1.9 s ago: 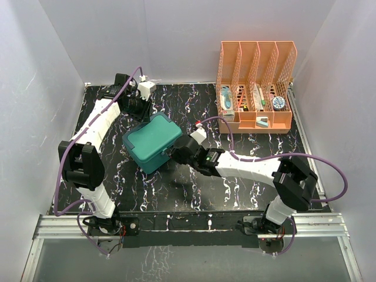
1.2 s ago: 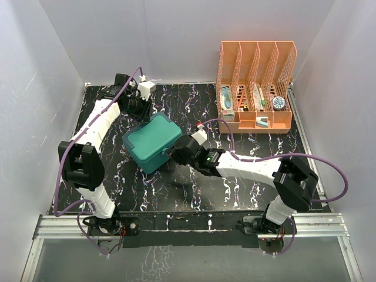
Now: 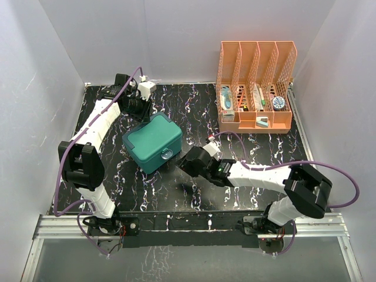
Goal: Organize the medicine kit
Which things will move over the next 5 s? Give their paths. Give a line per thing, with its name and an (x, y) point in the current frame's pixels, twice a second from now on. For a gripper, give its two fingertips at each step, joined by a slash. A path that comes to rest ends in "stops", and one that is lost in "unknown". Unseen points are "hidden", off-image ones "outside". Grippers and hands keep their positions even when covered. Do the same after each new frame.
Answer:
robot's right gripper: (176, 163)/(180, 166) (168, 157)/(173, 161) (167, 156)/(171, 160) (169, 156)/(170, 157) (171, 155)/(173, 156) (172, 152)/(173, 153) (165, 147)/(171, 152) (165, 148)/(170, 153) (170, 147)/(175, 151) (182, 159)/(186, 163) (174, 156)/(179, 159)

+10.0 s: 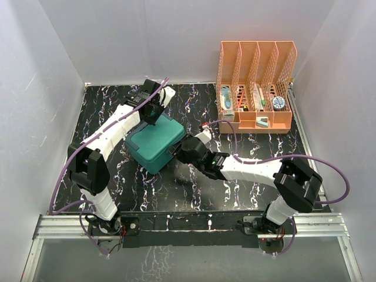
robot's left gripper: (152, 122)/(153, 123) (153, 123)/(153, 123) (153, 123)/(153, 123) (153, 123)/(153, 123) (152, 122)/(153, 123) (152, 122)/(152, 122) (152, 121)/(152, 122) (152, 119)/(153, 120) (118, 110)/(128, 113) (112, 152)/(112, 152) (127, 154)/(128, 154)
robot's right gripper: (169, 147)/(172, 150) (169, 147)/(172, 150) (169, 146)/(173, 149) (167, 145)/(171, 147) (166, 145)/(170, 148) (163, 145)/(167, 148) (162, 145)/(166, 149) (162, 149)/(169, 156) (184, 115)/(192, 121) (194, 123)/(197, 124) (183, 131)/(186, 132)

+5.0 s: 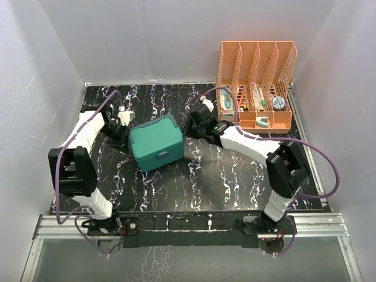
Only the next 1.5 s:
robot's left gripper: (128, 152)/(129, 153) (131, 145)/(131, 145) (109, 142)/(128, 145) unknown
robot's right gripper: (183, 131)/(186, 132) (183, 138)/(187, 139) (194, 129)/(214, 136) unknown

